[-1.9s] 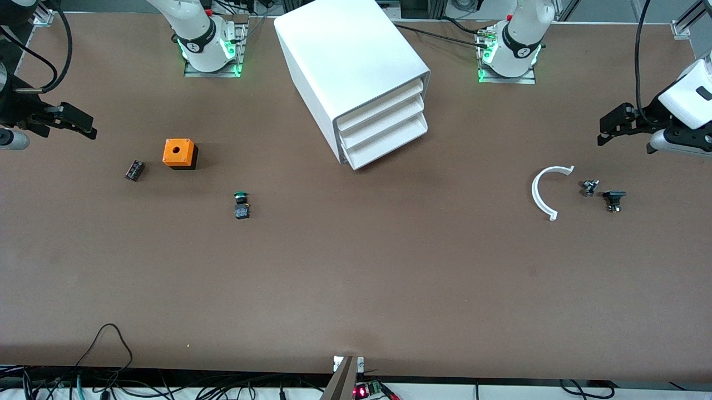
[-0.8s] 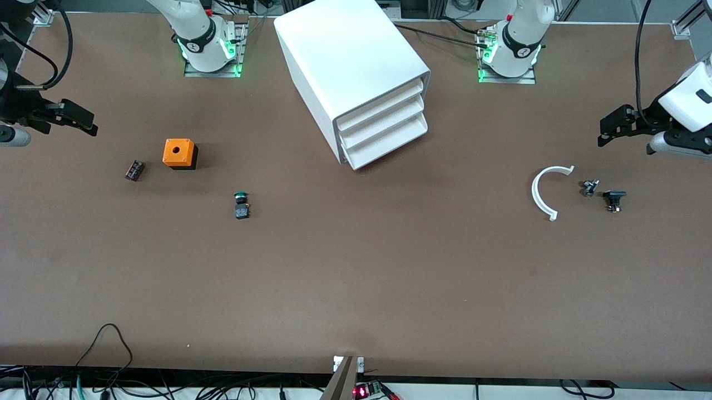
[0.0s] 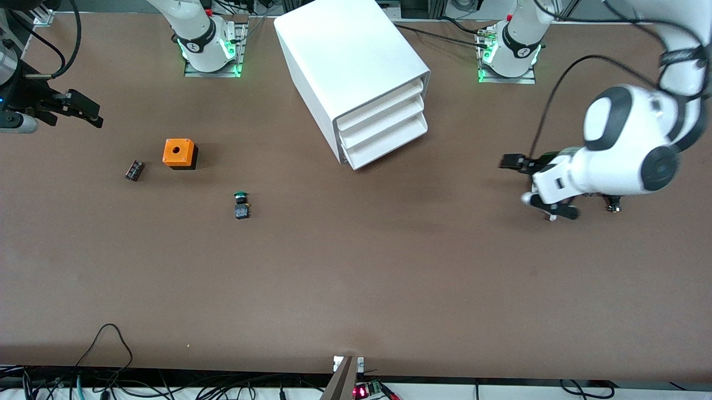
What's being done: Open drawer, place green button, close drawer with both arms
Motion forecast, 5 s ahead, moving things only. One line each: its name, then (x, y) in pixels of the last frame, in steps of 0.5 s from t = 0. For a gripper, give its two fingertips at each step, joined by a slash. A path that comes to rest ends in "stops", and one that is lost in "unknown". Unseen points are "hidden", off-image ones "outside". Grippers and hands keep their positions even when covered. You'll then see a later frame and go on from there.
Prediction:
green button: (241, 206) (241, 206) (241, 206) (241, 206) (241, 206) (241, 206) (241, 206) (241, 206) (241, 206) (270, 202) (312, 196)
white drawer: (368, 118) (368, 118) (368, 118) (365, 113) (383, 138) (393, 153) stops
robot's left gripper: (497, 164)/(525, 174) (419, 157)/(436, 163) (391, 139)/(405, 145) (385, 130)/(390, 133) (405, 155)/(408, 156) (425, 186)/(435, 189) (510, 204)/(533, 215) (600, 149)/(642, 156) (613, 141)/(658, 140) stops
robot's right gripper: (57, 122)/(99, 124) (64, 130)/(106, 131) (114, 157)/(151, 156) (178, 188)/(213, 182) (223, 208)/(255, 202) (220, 215)/(250, 212) (224, 212)/(252, 209) (230, 210)/(255, 205) (239, 209)/(251, 207) (238, 217)/(252, 213) (280, 216)/(291, 203)

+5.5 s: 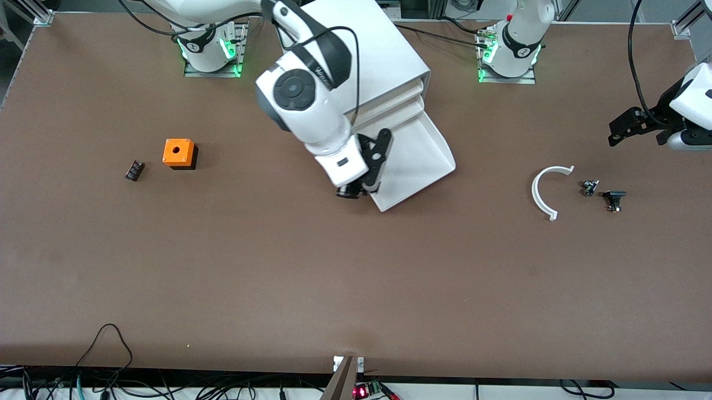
green button: (350, 191) (383, 169) (393, 160) (395, 157) (395, 158) (395, 158) (395, 158) (395, 158) hidden hidden hidden
white drawer: (394, 154) (394, 154) (394, 154) (394, 154) (394, 154) (394, 154) (394, 154) (391, 150) (380, 135) (370, 120) (364, 112)
robot's left gripper: (612, 142)/(656, 141) (609, 143)/(653, 142) (609, 144)/(653, 143) (609, 144)/(653, 143) (608, 145)/(652, 144) (563, 178)/(602, 173) (458, 209)/(487, 200) (423, 206)/(449, 197) (404, 190)/(431, 183) (385, 154)/(413, 153) (384, 149)/(412, 147)
robot's right gripper: (361, 195)/(366, 180) (390, 178)/(390, 164) (398, 164)/(395, 151) (398, 162)/(395, 149) (403, 169)/(398, 143) (374, 179)/(383, 148) (280, 218)/(308, 194) (208, 219)/(247, 214) (93, 200)/(136, 206) (51, 169)/(94, 174) (56, 145)/(98, 148)

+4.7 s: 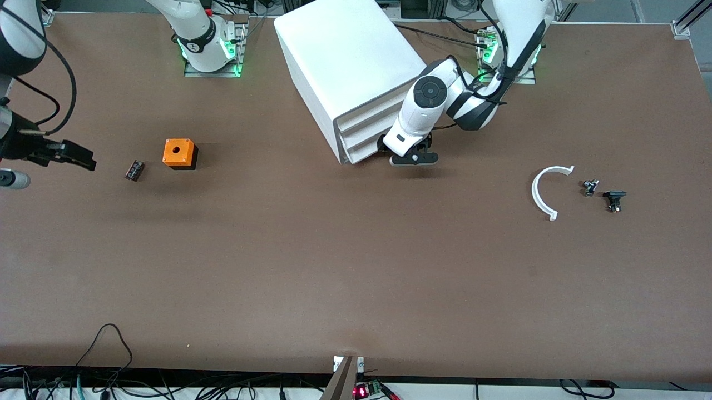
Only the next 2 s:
robot's left gripper: (386, 152)/(413, 150) (397, 162)/(426, 159) (477, 178)/(510, 169) (588, 138)/(633, 134) (601, 137)/(646, 136)
robot's right gripper: (49, 163)/(92, 167) (58, 138)/(100, 140) stops

